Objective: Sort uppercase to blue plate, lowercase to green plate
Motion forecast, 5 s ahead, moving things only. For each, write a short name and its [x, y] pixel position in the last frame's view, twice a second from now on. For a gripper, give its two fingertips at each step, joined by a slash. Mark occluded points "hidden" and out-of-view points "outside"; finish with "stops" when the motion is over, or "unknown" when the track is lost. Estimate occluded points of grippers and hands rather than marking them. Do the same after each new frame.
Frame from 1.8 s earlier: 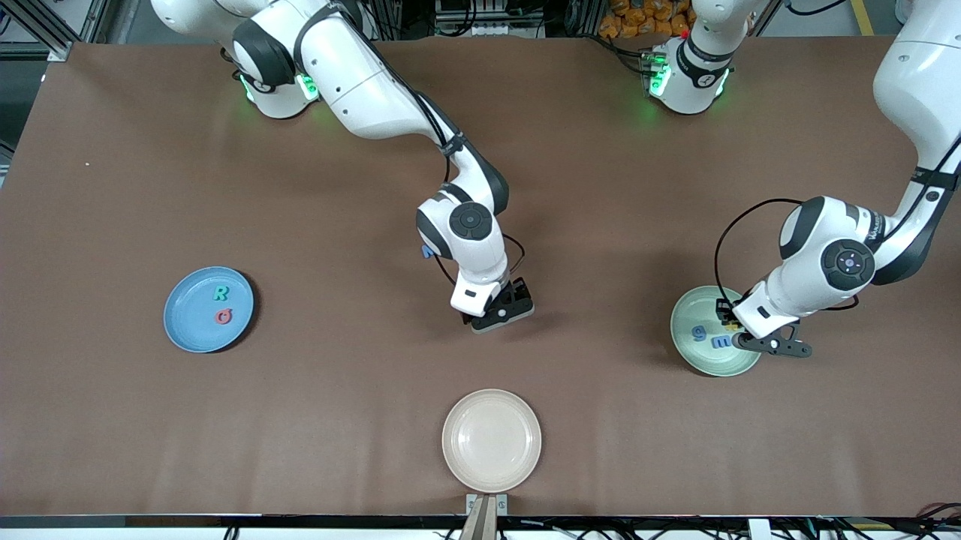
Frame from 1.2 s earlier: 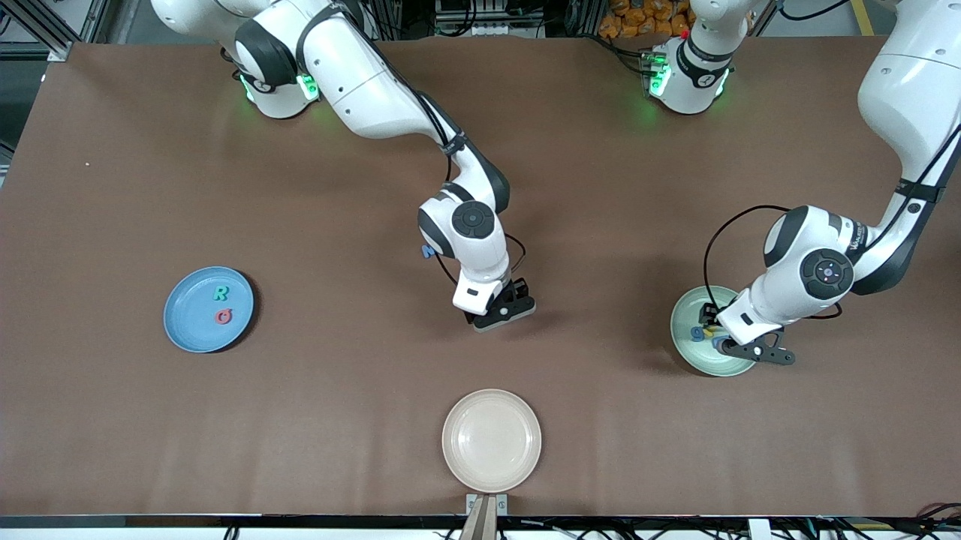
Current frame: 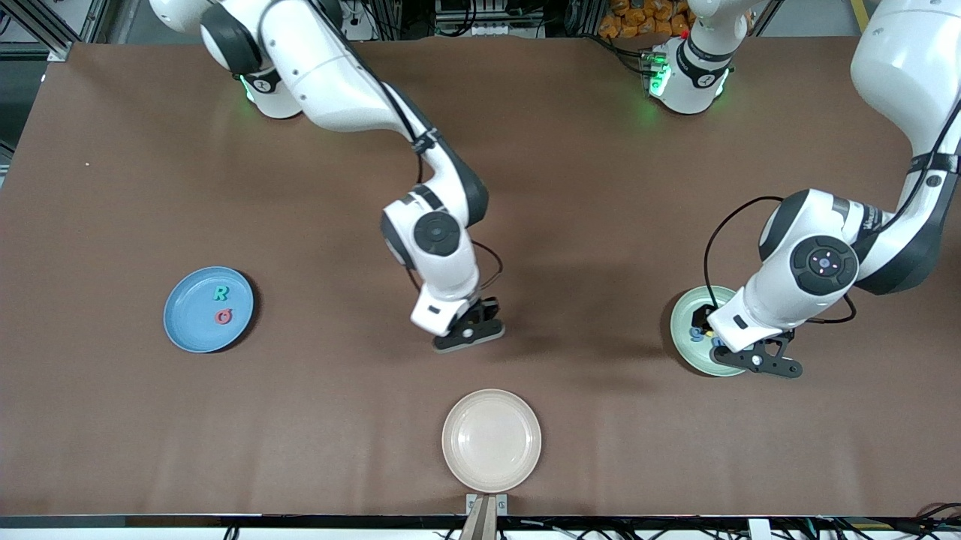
yellow uppercase H: hidden [398, 337] hidden hidden hidden [203, 314] [203, 314] [203, 314] hidden hidden hidden
robot's left gripper: [705, 331]/[754, 341] [699, 320]/[750, 330] [606, 291]/[654, 305] [516, 257]/[561, 268] [463, 244]/[503, 258] [451, 238]/[487, 254] [449, 241]/[483, 257] [452, 249]/[479, 262] [453, 252]/[477, 263] [454, 253]/[471, 261] [461, 262]/[475, 268]
robot's right gripper: [461, 335]/[476, 330] [385, 337]/[401, 333] [269, 330]/[285, 325] [200, 315]/[214, 309] [179, 311]/[199, 301] [171, 317]/[207, 299] [173, 318]/[209, 300] [194, 316]/[231, 298] [220, 310]/[258, 295] [242, 306]/[281, 294] [264, 301]/[302, 291]

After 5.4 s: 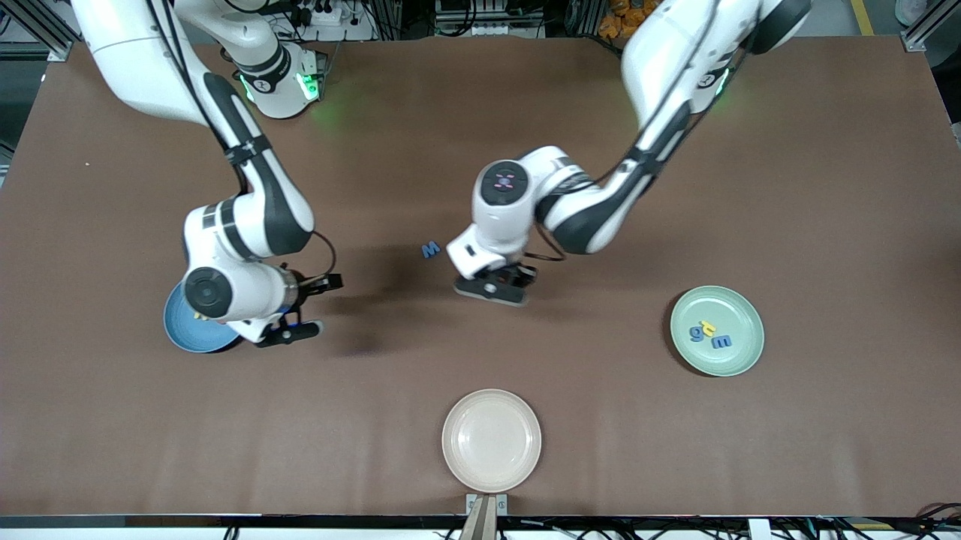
robot's left gripper: [488, 284]/[505, 288] [594, 314]/[613, 319] [689, 326]/[707, 330] [698, 323]/[723, 329] [711, 330]/[759, 341] [735, 288]/[793, 299] [761, 249]/[824, 258] [764, 230]/[829, 240] [758, 216]/[822, 227] [775, 204]/[838, 214] [781, 200]/[845, 209]
robot's right gripper: [294, 293]/[334, 284] [351, 282]/[391, 271] [388, 258]/[425, 246] [405, 252]/[442, 239] [407, 260]/[441, 245] [407, 261]/[442, 247] [408, 259]/[443, 246] [416, 259]/[437, 250] [417, 260]/[433, 254] [355, 294]/[372, 290] [253, 320]/[271, 314]

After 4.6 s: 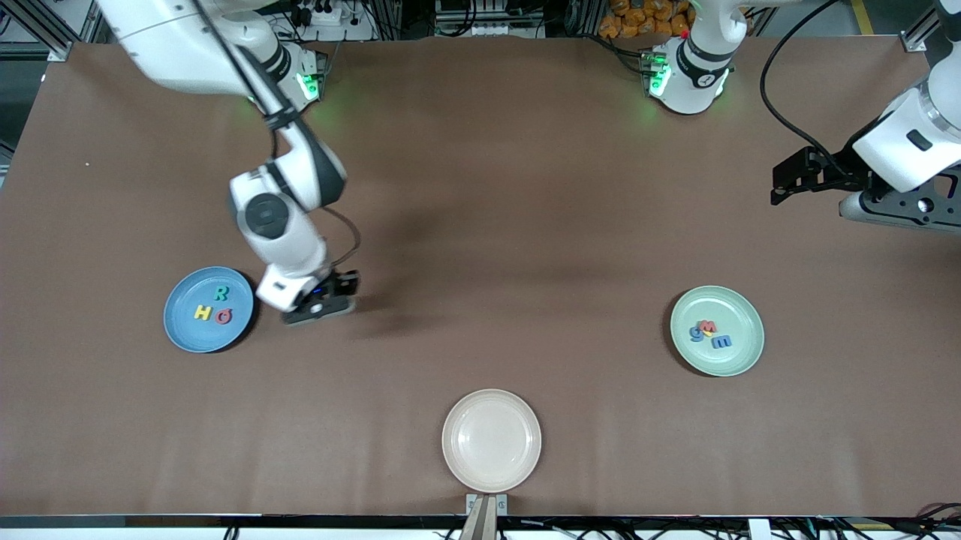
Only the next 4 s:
robot's left gripper: [774, 201]/[837, 211] [785, 201]/[850, 209] [793, 203]/[859, 209] [794, 204]/[861, 208] [797, 204]/[863, 207] [804, 205]/[871, 207] [814, 206]/[884, 206] stops
robot's right gripper: [328, 305]/[346, 300] [232, 322]/[250, 315] [217, 320]/[237, 313] [203, 322]/[244, 307] [184, 300]/[231, 286] [126, 261]/[182, 248] [39, 222]/[105, 213] [9, 194]/[76, 185] outside/[64, 186]

